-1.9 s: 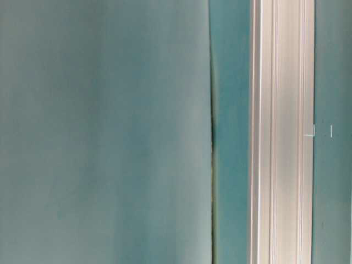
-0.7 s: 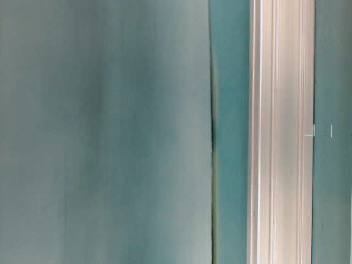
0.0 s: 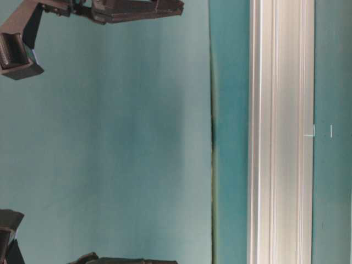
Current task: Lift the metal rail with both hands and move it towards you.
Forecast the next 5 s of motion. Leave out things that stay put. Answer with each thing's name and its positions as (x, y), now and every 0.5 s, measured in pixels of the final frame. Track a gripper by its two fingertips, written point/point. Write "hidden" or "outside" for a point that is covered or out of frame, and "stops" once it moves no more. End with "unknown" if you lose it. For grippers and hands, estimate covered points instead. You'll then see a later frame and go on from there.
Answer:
silver metal rail: (281, 134) (281, 134) (281, 134) (281, 134) (281, 134) (281, 134) (280, 134) (279, 134) (159, 131) (58, 126) (14, 129)
left gripper: (177, 263)/(179, 263) (184, 258)/(197, 263) (203, 253)/(222, 263) (239, 248)/(260, 263) (272, 239)/(296, 256) (287, 241)/(314, 261) (294, 247)/(310, 257) (293, 248)/(308, 257) (166, 255)/(178, 263) (70, 258)/(82, 263) outside
right gripper: (181, 10)/(184, 5) (187, 19)/(200, 5) (200, 23)/(220, 4) (238, 21)/(260, 2) (275, 19)/(299, 0) (286, 20)/(312, 0) (292, 8)/(306, 0) (291, 8)/(305, 0) (186, 2)/(199, 0) outside outside

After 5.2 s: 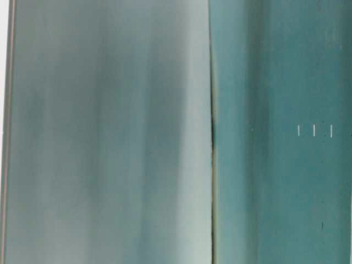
silver metal rail: (0, 130) (0, 132) (87, 134) (188, 137) (250, 139) (285, 139) (306, 135) (311, 134) stops
left gripper: outside outside outside (196, 263)/(210, 263) (261, 263)/(276, 263) (299, 263)/(315, 263) (321, 263)/(338, 263) (327, 263)/(345, 263) (327, 263)/(345, 263) (326, 263)/(346, 263) (320, 263)/(349, 263)
right gripper: outside outside outside (215, 0)/(229, 0) (273, 0)/(288, 0) (307, 0)/(323, 0) (325, 0)/(342, 0) (329, 0)/(346, 0) (329, 0)/(346, 0) (327, 0)/(347, 0) (320, 0)/(347, 0)

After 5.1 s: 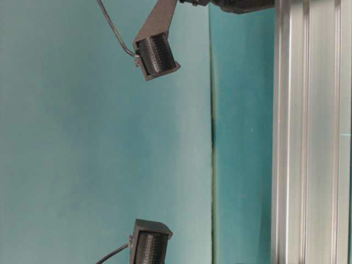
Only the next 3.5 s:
left gripper: (319, 263)/(349, 263) (308, 263)/(337, 263) (204, 263)/(223, 263) outside (34, 255)/(36, 259) (30, 255)/(32, 259) (27, 256)/(29, 260) (27, 256)/(29, 260)
right gripper: (319, 0)/(348, 0) (311, 2)/(340, 0) (210, 24)/(227, 10) (121, 17)/(127, 8) (65, 9)/(69, 6) (43, 8)/(47, 5) (39, 8)/(43, 5) (39, 8)/(43, 5)

